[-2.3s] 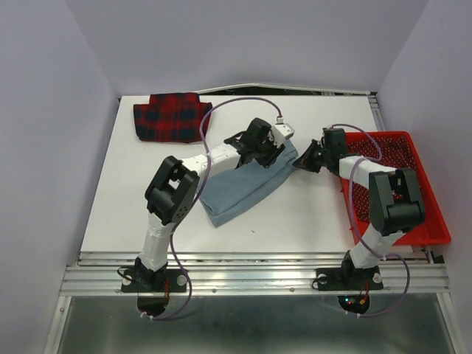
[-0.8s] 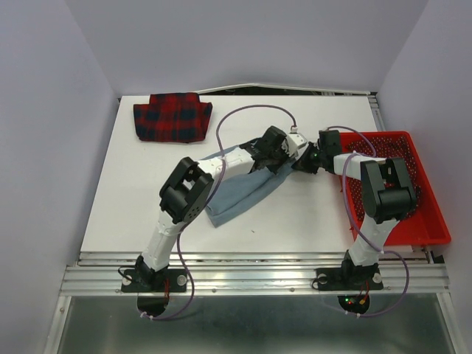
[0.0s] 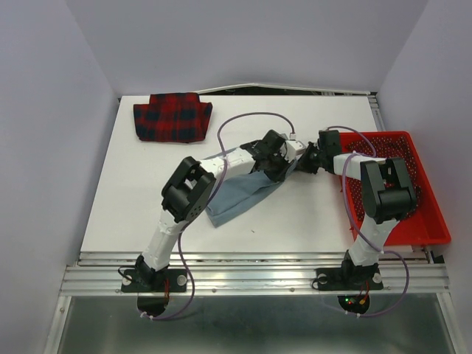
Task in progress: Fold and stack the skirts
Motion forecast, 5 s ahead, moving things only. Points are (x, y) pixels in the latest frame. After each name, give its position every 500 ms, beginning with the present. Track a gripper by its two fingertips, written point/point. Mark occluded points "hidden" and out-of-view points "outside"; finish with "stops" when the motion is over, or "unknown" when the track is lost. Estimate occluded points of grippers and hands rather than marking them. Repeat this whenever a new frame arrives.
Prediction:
robot's left gripper: (284, 181)/(284, 181) (286, 180)/(286, 180) (286, 180)/(287, 180) (285, 179)/(287, 181) (242, 178)/(246, 183) (214, 209)/(216, 212) (222, 207)/(224, 212) (221, 207)/(225, 214) (224, 212)/(227, 219) (225, 216)/(225, 216) (231, 208)/(231, 208)
robot's right gripper: (295, 166)/(295, 166) (304, 161)/(305, 162) (300, 151)/(300, 151) (293, 164)/(293, 164) stops

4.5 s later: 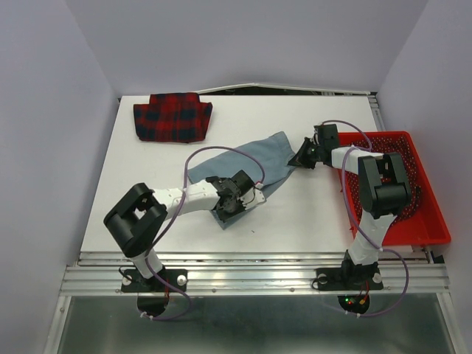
light blue denim skirt: (241, 178) (243, 178) (247, 182) (243, 182) (238, 180) (232, 179) (231, 187) (233, 187) (233, 187) (234, 192) (234, 194)
robot's left gripper: (225, 216)/(225, 216) (229, 207)/(229, 207) (237, 225)/(237, 225) (238, 229)/(238, 229) (234, 226)/(234, 228) (201, 201)/(204, 217) (198, 160)/(210, 182) (210, 155)/(221, 156) (201, 164)/(207, 159) (198, 143)/(206, 139) (203, 165)/(214, 171)
robot's right gripper: (292, 163)/(292, 163) (293, 163)/(293, 163) (294, 162)/(294, 162) (298, 161)/(298, 161) (301, 158)/(301, 158) (287, 176)/(287, 176) (272, 180)/(291, 177) (248, 152)/(256, 151) (260, 161)/(265, 162) (266, 175)/(271, 177) (276, 176)/(279, 175)

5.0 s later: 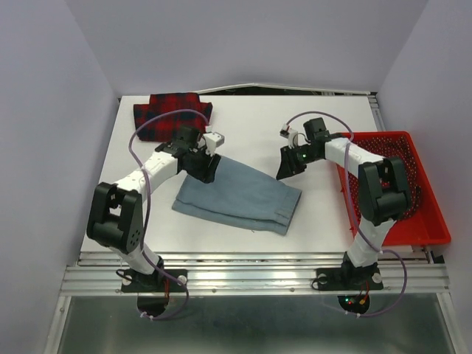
light blue denim skirt: (234, 194) (236, 190) (236, 189) (236, 191) (245, 191) (246, 191) (246, 191) (246, 192) (246, 197) (246, 202) (250, 209)
robot's left gripper: (203, 173)/(213, 179) (210, 168)/(217, 172) (211, 149)/(221, 157) (208, 175)/(216, 181) (236, 158)/(245, 165) (210, 153)/(223, 175) (236, 214)/(237, 239) (243, 228)/(240, 245) (246, 235)/(246, 237) (251, 245)/(250, 247) (254, 253)/(253, 254)
robot's right gripper: (276, 178)/(279, 177) (279, 200)/(280, 199) (263, 209)/(264, 209) (264, 196)/(265, 195) (267, 213)/(269, 213) (255, 181)/(263, 180) (251, 183)/(263, 182) (252, 183)/(263, 182) (251, 183)/(262, 182) (250, 167)/(260, 164) (251, 166)/(253, 165)

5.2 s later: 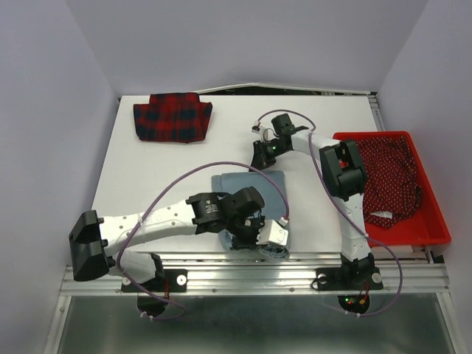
light blue denim skirt: (251, 212) (249, 214) (248, 213) (247, 211) (246, 209) (246, 208) (246, 208) (246, 205) (249, 188) (252, 184) (252, 184)
robot's left gripper: (257, 247)/(257, 248) (256, 206)/(256, 207) (247, 191)/(247, 192) (248, 187)/(248, 188) (243, 178)/(244, 187) (242, 159)/(247, 181) (237, 156)/(246, 173) (238, 209)/(246, 209) (231, 167)/(243, 172) (184, 129)/(206, 135) (172, 166)/(189, 161)
robot's right gripper: (251, 173)/(251, 173) (246, 193)/(246, 192) (245, 194)/(246, 194) (245, 195)/(246, 195) (244, 179)/(252, 177) (272, 148)/(284, 148) (262, 169)/(269, 167) (260, 208)/(267, 211) (261, 187)/(271, 188) (238, 149)/(253, 146) (216, 177)/(228, 172)

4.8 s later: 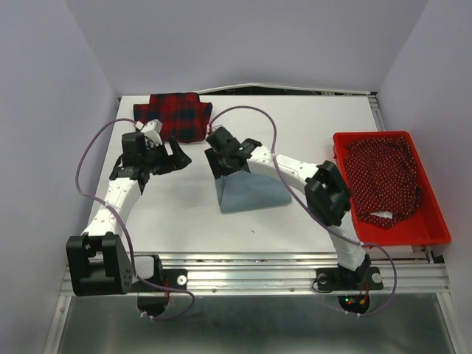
light blue denim skirt: (252, 184) (252, 184) (250, 183) (252, 178) (252, 176) (250, 169) (246, 155) (233, 130) (224, 115) (218, 104) (210, 99)
robot's left gripper: (173, 164)/(191, 160) (176, 174)/(192, 168) (184, 184)/(197, 178) (207, 191)/(219, 185) (226, 190)/(235, 183) (228, 181)/(234, 176) (229, 168)/(230, 168) (210, 125)/(212, 126) (206, 109)/(208, 110) (202, 97)/(204, 98) (198, 95)/(201, 95)
robot's right gripper: (218, 171)/(230, 166) (220, 182)/(233, 176) (225, 176)/(225, 176) (231, 165)/(231, 165) (226, 164)/(226, 164) (224, 155)/(224, 155) (220, 148)/(240, 148) (265, 121)/(286, 123) (258, 143)/(277, 144) (256, 146)/(276, 147) (256, 146)/(275, 148)

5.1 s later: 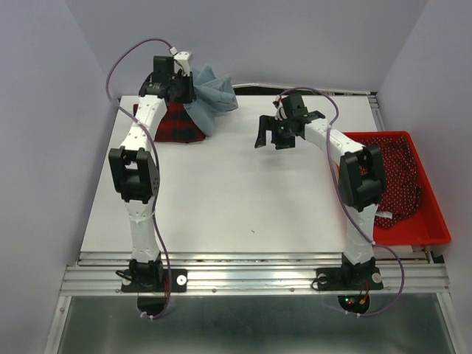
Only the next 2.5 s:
light blue denim skirt: (208, 98) (180, 106) (175, 108) stops
red and navy plaid skirt: (171, 119) (163, 121) stops
robot's left gripper: (193, 97)/(195, 97) (156, 121)/(157, 121) (154, 125)/(162, 121) (129, 103)/(148, 99) (149, 103)/(162, 104) (154, 127)/(171, 126)
robot's right gripper: (256, 147)/(275, 148) (256, 149)/(274, 151) (256, 151)/(274, 152) (257, 152)/(275, 152) (261, 155)/(280, 154) (276, 151)/(295, 150)

